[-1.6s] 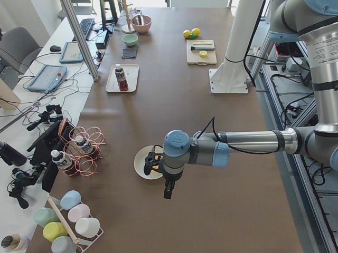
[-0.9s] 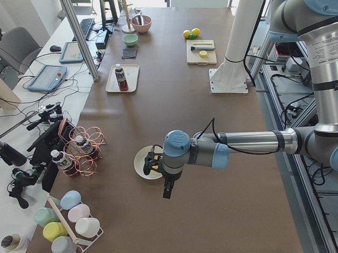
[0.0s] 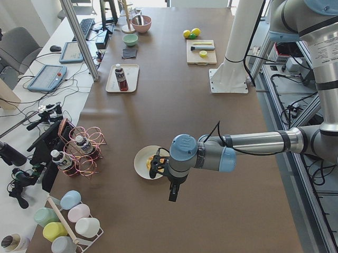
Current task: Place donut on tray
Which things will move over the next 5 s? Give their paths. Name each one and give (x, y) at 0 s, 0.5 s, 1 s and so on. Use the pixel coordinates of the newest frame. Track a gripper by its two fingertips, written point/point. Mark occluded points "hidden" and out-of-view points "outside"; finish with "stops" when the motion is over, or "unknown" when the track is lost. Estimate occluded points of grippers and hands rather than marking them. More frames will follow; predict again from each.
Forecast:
robot's left gripper: (172, 198)/(176, 178) (170, 196)/(174, 177) (166, 193)/(170, 174) (166, 193)/(170, 174) (165, 194)/(170, 176) (165, 196)/(169, 178) (162, 202)/(166, 184) (162, 198)/(166, 181) (157, 192)/(161, 177) (154, 189)/(157, 175) (154, 188)/(156, 176)
robot's right gripper: (165, 3)/outside (165, 3)/outside (166, 4)/outside (166, 4)/(166, 0) (166, 4)/(166, 0) (167, 4)/(167, 0) (168, 5)/(167, 1) (169, 6)/(169, 3) stops

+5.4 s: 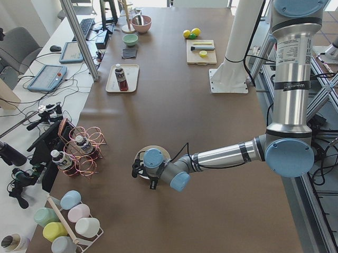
cream round plate: (152, 162) (154, 148) (156, 135) (159, 112) (162, 82) (166, 71) (170, 62) (171, 60) (172, 58) (170, 58) (167, 57)
golden twisted donut: hidden hidden (160, 130) (161, 114) (163, 85) hidden hidden hidden hidden hidden (164, 57)
robot's left gripper: (154, 186)/(156, 175) (153, 177)/(153, 174) (155, 158)/(155, 157) (155, 127)/(155, 126) (160, 98)/(160, 97) (164, 82)/(164, 81) (169, 75)/(169, 74) (172, 74)/(172, 73) (172, 74)/(172, 73) (172, 72)/(172, 72) (173, 74)/(171, 68)
robot's right gripper: (171, 6)/(170, 4) (171, 6)/(170, 4) (168, 6)/(168, 4) (163, 12)/(164, 11) (160, 25)/(163, 24) (163, 40)/(166, 39) (170, 50)/(173, 48) (173, 55)/(176, 52) (173, 56)/(175, 55) (174, 56)/(174, 56) (172, 55)/(172, 55)

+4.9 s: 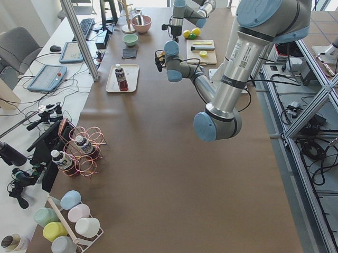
cream round plate: (169, 57) (163, 59) (157, 61) (149, 65) (138, 67) (128, 69) (123, 71) (119, 72) stops
golden twisted donut: (165, 56) (159, 58) (153, 61) (146, 65) (135, 67) (125, 69) (120, 71) (116, 72) stops
robot's left gripper: (173, 72)/(172, 69) (174, 77)/(170, 66) (174, 74)/(170, 62) (174, 76)/(169, 64) (174, 78)/(169, 66) (173, 79)/(169, 68) (173, 80)/(168, 69) (172, 81)/(167, 69) (170, 84)/(165, 72) (166, 104)/(164, 91) (164, 135)/(167, 121)
robot's right gripper: (172, 55)/(172, 55) (169, 54)/(169, 54) (163, 55)/(164, 55) (156, 59)/(156, 59) (144, 63)/(145, 63) (135, 64)/(135, 64) (130, 67)/(130, 67) (128, 68)/(131, 68) (128, 57)/(137, 56) (143, 40)/(148, 38) (157, 25)/(159, 22)

